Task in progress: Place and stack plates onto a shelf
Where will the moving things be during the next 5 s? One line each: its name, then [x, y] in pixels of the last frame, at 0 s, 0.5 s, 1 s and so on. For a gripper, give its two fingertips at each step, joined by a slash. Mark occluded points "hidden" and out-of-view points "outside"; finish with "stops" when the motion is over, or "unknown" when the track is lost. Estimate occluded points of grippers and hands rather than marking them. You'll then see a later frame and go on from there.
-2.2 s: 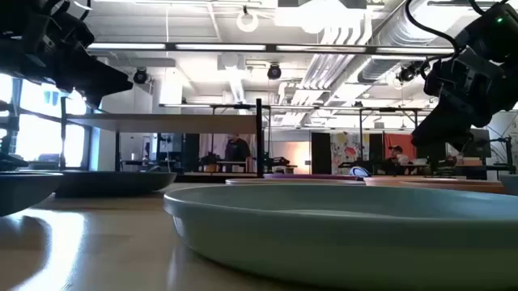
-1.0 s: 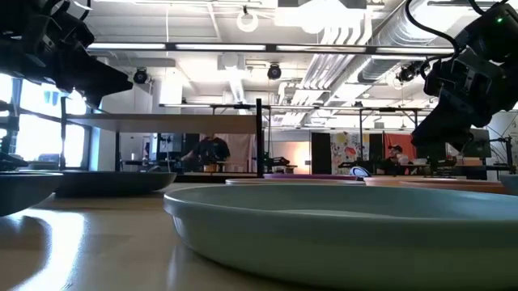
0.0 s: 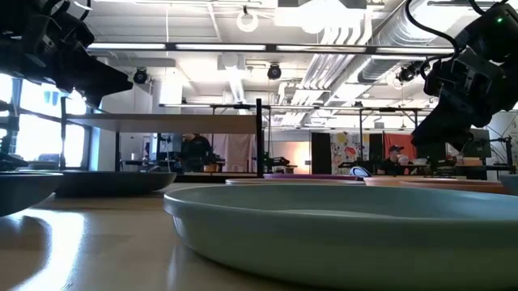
robot's left gripper: [133, 87]/[129, 81] [134, 86]/[130, 81] [134, 86]/[130, 81] [134, 86]/[130, 81] [140, 59]/[137, 52] [147, 33]/[145, 24] [142, 84]/[141, 77] [130, 111]/[127, 104] [106, 139]/[100, 134] [95, 164]/[87, 160] [87, 189]/[79, 188]
robot's right gripper: [413, 137]/[412, 143] [413, 137]/[412, 143] [413, 137]/[412, 143] [413, 137]/[412, 143] [402, 120]/[401, 126] [390, 29]/[386, 37] [395, 20]/[393, 28] [379, 55]/[378, 62] [371, 71]/[371, 77] stops

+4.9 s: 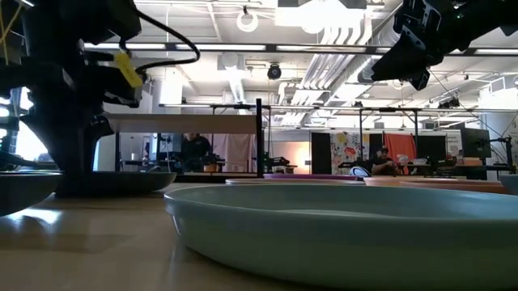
dark green plate: [98, 184] [99, 180] [98, 183] [101, 168] [104, 153] [111, 115] [118, 65] [118, 62] [125, 86] [128, 95] [131, 105]
robot's left gripper: [88, 184]/[80, 183] [95, 192]/[90, 193] [91, 193]/[89, 193] [88, 162]/[87, 162] [85, 140]/[85, 140] [88, 98]/[88, 98] [107, 54]/[107, 54] [124, 56]/[124, 56] [140, 80]/[140, 80] [147, 97]/[147, 97] [148, 106]/[148, 106]

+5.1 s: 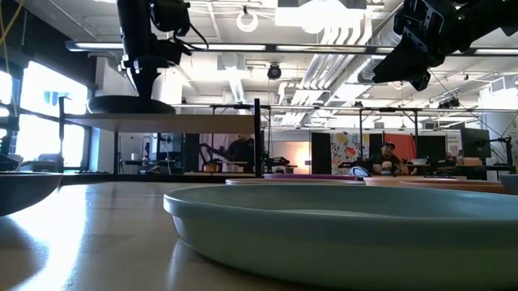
robot's left gripper: [148, 106]/[148, 106] [148, 106]/[149, 107] [155, 97]/[158, 97] [153, 88]/[155, 86] [156, 73]/[157, 69] [157, 58]/[157, 54] stops
robot's right gripper: [373, 74]/[373, 80] [373, 74]/[373, 80] [373, 74]/[373, 80] [381, 63]/[380, 72] [410, 66]/[405, 77] [453, 85]/[436, 94] [488, 137]/[466, 143] [516, 184]/[490, 187] outside/[505, 202] outside/[510, 202] outside

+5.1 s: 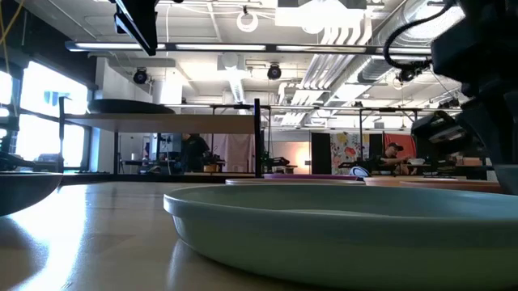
dark teal plate: [509, 179] [487, 126] [427, 73] [340, 58] [297, 62] [287, 64] [278, 61] [274, 55] [275, 58] [271, 60] [251, 62]
robot's left gripper: [154, 56]/[155, 51] [169, 60]/[173, 55] [189, 59]/[193, 54] [211, 48]/[215, 42] [226, 38]/[230, 32] [226, 44]/[230, 39] [225, 46]/[230, 41] [230, 49]/[235, 45] [233, 56]/[237, 52] [232, 58]/[232, 57] [226, 59]/[226, 59]
robot's right gripper: outside [465, 116]/[465, 116] [380, 48]/[380, 48] [315, 31]/[315, 31] [308, 49]/[308, 49] [297, 45]/[297, 45] [295, 45]/[295, 45] [292, 42]/[292, 42] [294, 44]/[294, 44] [294, 44]/[294, 44] [288, 38]/[291, 41]

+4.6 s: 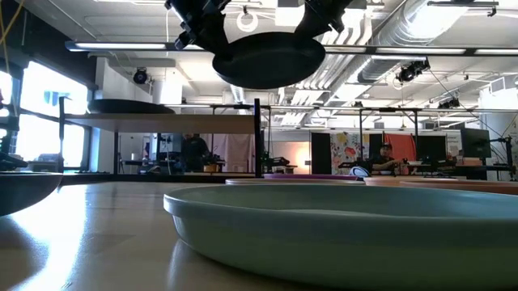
dark teal plate: [270, 61] [246, 62] [211, 66] [182, 66] [146, 79] [141, 81] [137, 83] [136, 88] [135, 96] [134, 102] [134, 103]
robot's left gripper: [232, 58]/[232, 58] [219, 59]/[219, 59] [181, 60]/[181, 60] [147, 60]/[147, 60] [109, 62]/[109, 62] [102, 65]/[103, 65] [101, 67]/[102, 67] [100, 70]/[103, 70] [99, 73]/[105, 74] [96, 74]/[102, 75] [110, 73]/[116, 73]
robot's right gripper: [293, 44]/[294, 44] [287, 34]/[292, 37] [290, 23]/[295, 26] [296, 30]/[300, 33] [304, 38]/[307, 41] [305, 38]/[308, 42] [307, 40]/[309, 43] [310, 42]/[312, 46] [313, 45]/[315, 48] [313, 45]/[315, 48] [329, 49]/[329, 55]

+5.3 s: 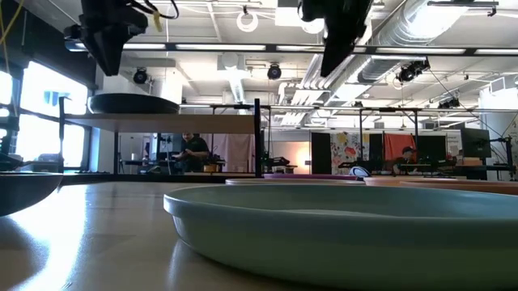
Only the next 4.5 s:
robot's left gripper: [111, 76]/[116, 76] [105, 85]/[108, 85] [92, 91]/[95, 90] stops
robot's right gripper: [323, 72]/[323, 77] [310, 122]/[308, 124] [300, 152]/[299, 151] [305, 181]/[304, 178] [302, 181]/[302, 179] [307, 181]/[307, 181] [309, 182]/[308, 182] [303, 181]/[303, 180] [307, 180]/[307, 180] [318, 167]/[318, 167]

